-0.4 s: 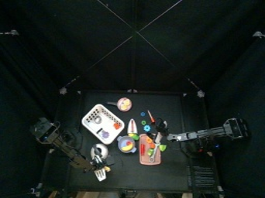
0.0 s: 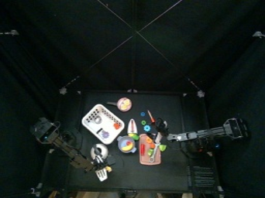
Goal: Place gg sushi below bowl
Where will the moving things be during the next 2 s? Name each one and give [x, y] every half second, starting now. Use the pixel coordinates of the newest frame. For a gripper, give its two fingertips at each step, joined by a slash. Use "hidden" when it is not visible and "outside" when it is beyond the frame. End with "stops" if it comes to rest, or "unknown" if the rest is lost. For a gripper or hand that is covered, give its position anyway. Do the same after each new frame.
white slotted spatula: [101, 170] [108, 165] [114, 160] [118, 157] [118, 158]
yellow egg sushi: [108, 169] [116, 163] [122, 159] [125, 158] [125, 158]
left gripper: [105, 169]/[104, 165] [112, 164]/[110, 160] [118, 160]/[117, 156] [122, 159]/[121, 154] [122, 159]/[121, 155]

